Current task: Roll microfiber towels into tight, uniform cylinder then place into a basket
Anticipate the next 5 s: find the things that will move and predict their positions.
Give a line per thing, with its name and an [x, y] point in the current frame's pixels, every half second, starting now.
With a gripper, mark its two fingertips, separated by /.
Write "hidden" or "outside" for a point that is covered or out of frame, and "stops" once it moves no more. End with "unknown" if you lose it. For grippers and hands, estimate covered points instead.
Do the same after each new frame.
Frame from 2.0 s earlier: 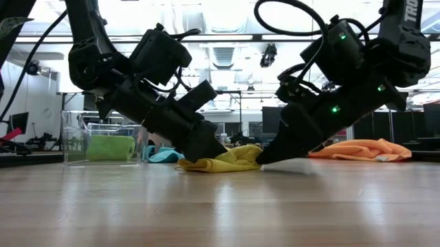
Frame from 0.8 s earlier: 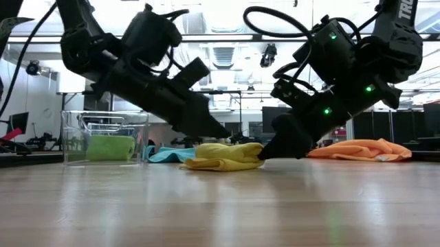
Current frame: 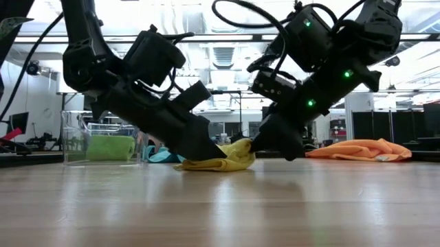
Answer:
yellow microfiber towel: [219, 156] [225, 154] [225, 150] [226, 150] [226, 149] [230, 149] [235, 149] [233, 150] [231, 150] [229, 150] [227, 150]
robot's left gripper: [225, 165]/[225, 165] [231, 174]/[231, 174] [228, 167]/[228, 167] [219, 157]/[219, 157] [215, 149]/[215, 149] [233, 168]/[233, 168] [236, 165]/[236, 165] [222, 155]/[222, 155] [208, 157]/[208, 157] [208, 168]/[208, 168] [203, 120]/[203, 120]
robot's right gripper: [248, 149]/[248, 149] [241, 140]/[241, 140] [242, 140]/[242, 140] [239, 137]/[239, 137] [238, 136]/[238, 136] [232, 131]/[232, 131] [234, 141]/[234, 141] [233, 143]/[233, 143] [233, 143]/[233, 143] [227, 143]/[227, 143] [226, 145]/[226, 145]

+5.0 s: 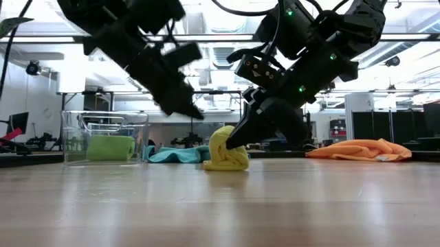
yellow microfiber towel: [227, 150] [227, 150] [223, 154] [218, 152] [216, 153] [216, 155] [217, 158] [219, 159] [220, 159] stops
robot's left gripper: [203, 120]/[203, 120] [240, 121]/[240, 121] [227, 144]/[227, 144] [212, 152]/[212, 152] [211, 153]/[211, 153] [214, 150]/[214, 150] [214, 149]/[214, 149] [213, 111]/[213, 111] [218, 152]/[218, 152] [218, 166]/[218, 166] [218, 166]/[218, 166]
robot's right gripper: [226, 145]/[226, 145] [227, 146]/[227, 146] [227, 146]/[227, 146] [227, 146]/[227, 146] [250, 124]/[248, 122] [214, 125]/[214, 125] [210, 149]/[210, 149] [212, 154]/[212, 154] [213, 156]/[213, 156] [215, 149]/[215, 149] [234, 115]/[234, 115]

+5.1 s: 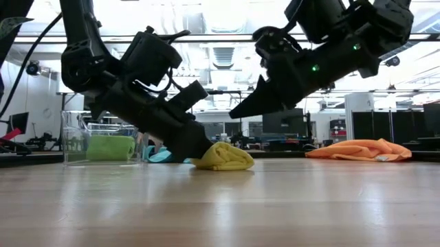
yellow microfiber towel: [222, 157] [225, 157] [225, 157] [224, 156] [223, 156] [235, 156] [247, 157] [247, 157] [250, 158] [258, 158] [254, 158]
robot's left gripper: [219, 166]/[219, 166] [225, 165]/[225, 165] [224, 162]/[224, 162] [225, 160]/[225, 160] [220, 126]/[220, 126] [214, 160]/[214, 160] [205, 168]/[205, 168] [227, 118]/[227, 118] [241, 129]/[241, 129] [232, 142]/[232, 142] [231, 144]/[231, 144]
robot's right gripper: [231, 116]/[231, 116] [211, 135]/[211, 135] [214, 147]/[214, 147] [222, 162]/[222, 162] [226, 166]/[226, 166] [243, 170]/[243, 170] [262, 170]/[262, 170] [264, 171]/[264, 171] [286, 172]/[286, 172] [288, 164]/[288, 164] [284, 150]/[284, 150]

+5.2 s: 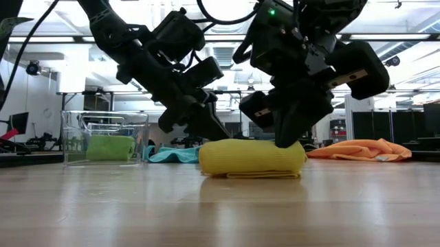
yellow microfiber towel: [252, 158] [252, 158] [252, 157] [252, 157] [255, 157] [262, 158] [269, 159] [270, 158] [251, 157] [238, 156] [238, 156]
robot's left gripper: [231, 143]/[231, 143] [224, 131]/[224, 131] [213, 99]/[213, 99] [187, 64]/[187, 64] [184, 62]/[184, 62] [184, 63]/[184, 63] [184, 63]/[184, 63] [184, 64]/[184, 64] [184, 65]/[184, 65] [193, 93]/[193, 93] [198, 102]/[198, 102]
robot's right gripper: [282, 145]/[282, 145] [279, 124]/[279, 124] [256, 124]/[256, 124] [250, 131]/[250, 131] [254, 131]/[254, 131] [252, 135]/[252, 135] [266, 149]/[266, 149] [278, 160]/[278, 160] [265, 157]/[265, 157] [245, 141]/[245, 141] [265, 104]/[265, 104]

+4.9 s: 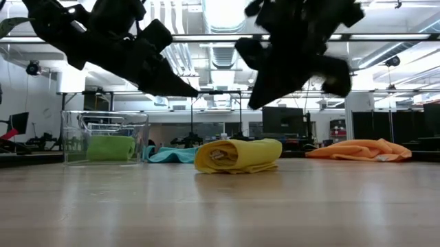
yellow microfiber towel: [238, 156] [238, 156] [238, 156] [237, 156] [238, 156] [238, 156] [238, 156] [238, 156] [244, 156] [238, 154] [219, 151]
robot's left gripper: [198, 95]/[198, 95] [210, 147]/[210, 147] [210, 164]/[210, 164] [206, 167]/[206, 167] [202, 166]/[202, 166] [191, 104]/[191, 104] [205, 73]/[205, 73] [213, 112]/[222, 96] [220, 164]/[238, 144] [229, 166]/[246, 147] [242, 151]/[243, 150]
robot's right gripper: [253, 107]/[253, 107] [310, 168]/[309, 168] [286, 169]/[286, 169] [273, 164]/[273, 164] [269, 160]/[269, 160] [311, 163]/[311, 163] [281, 83]/[281, 83] [274, 76]/[274, 76] [277, 76]/[277, 76] stops

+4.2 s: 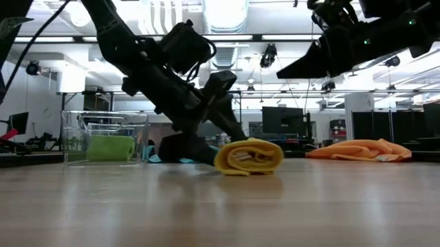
yellow microfiber towel: [249, 156] [230, 153] [212, 149] [187, 143] [141, 129] [100, 111] [97, 101] [101, 93] [117, 111] [108, 137] [108, 143]
robot's left gripper: [225, 168]/[244, 147] [234, 160]/[242, 152] [232, 156]/[232, 156] [189, 135]/[189, 135] [136, 129]/[136, 129] [109, 103]/[109, 103] [106, 96]/[105, 96] [112, 82]/[111, 83] [128, 103]/[128, 103] [115, 130]/[114, 130] [114, 139]/[112, 140]

